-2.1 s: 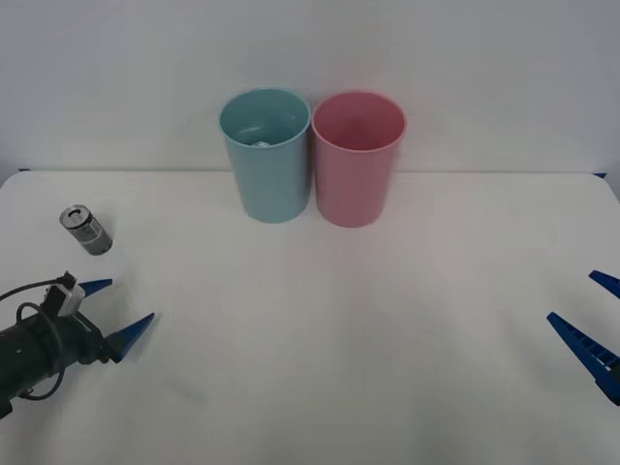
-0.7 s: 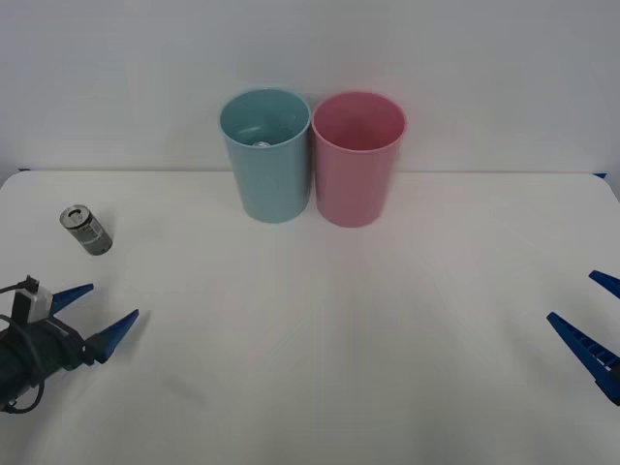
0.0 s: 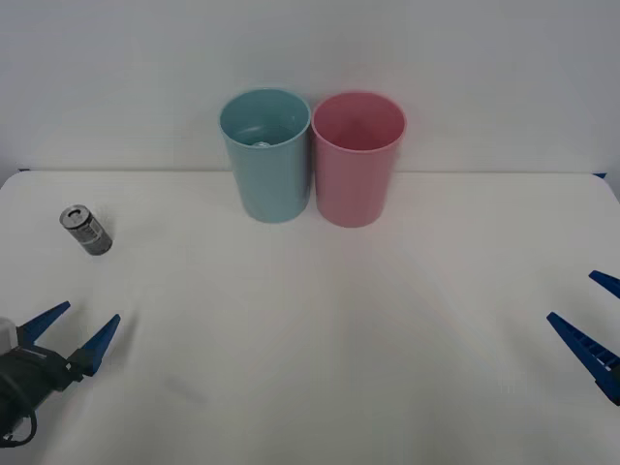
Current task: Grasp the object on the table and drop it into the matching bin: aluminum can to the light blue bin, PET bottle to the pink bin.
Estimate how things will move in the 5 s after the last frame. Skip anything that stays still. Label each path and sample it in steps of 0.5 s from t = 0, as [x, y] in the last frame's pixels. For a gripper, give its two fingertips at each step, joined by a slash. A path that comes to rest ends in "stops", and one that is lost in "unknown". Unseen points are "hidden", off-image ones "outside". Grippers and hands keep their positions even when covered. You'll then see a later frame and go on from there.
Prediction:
black aluminum can: [86, 230] [86, 230] [86, 230] [86, 230] [86, 230] [86, 230] [86, 230] [86, 231] [82, 228] [71, 209] [75, 173]
robot's left gripper: [114, 316]/[67, 304] [103, 298]/[54, 296] [101, 272]/[48, 276] [105, 250]/[53, 257] [105, 232]/[55, 240] [109, 222]/[59, 230] [106, 223]/[68, 229] [91, 226]/[88, 226] [91, 226]/[88, 226] [83, 204]/[80, 204] [71, 155]/[69, 155]

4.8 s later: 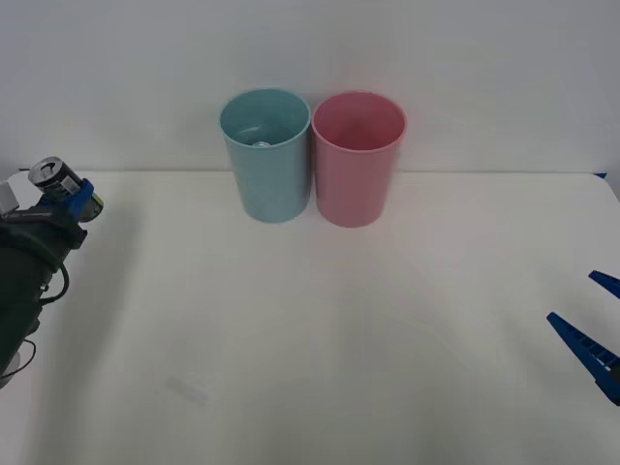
black aluminum can: [66, 190] [89, 148] [113, 106] [150, 73] [214, 58] [253, 56] [262, 66] hidden hidden hidden hidden
robot's left gripper: [76, 177]/[73, 178] [67, 124]/[64, 124] [97, 86]/[94, 86] [172, 57]/[168, 57] [233, 48]/[231, 47] [264, 47]/[261, 47] [285, 53]/[250, 43] [292, 57]/[239, 46] [260, 73]/[205, 63] [188, 123]/[133, 105] [113, 209]/[61, 177]

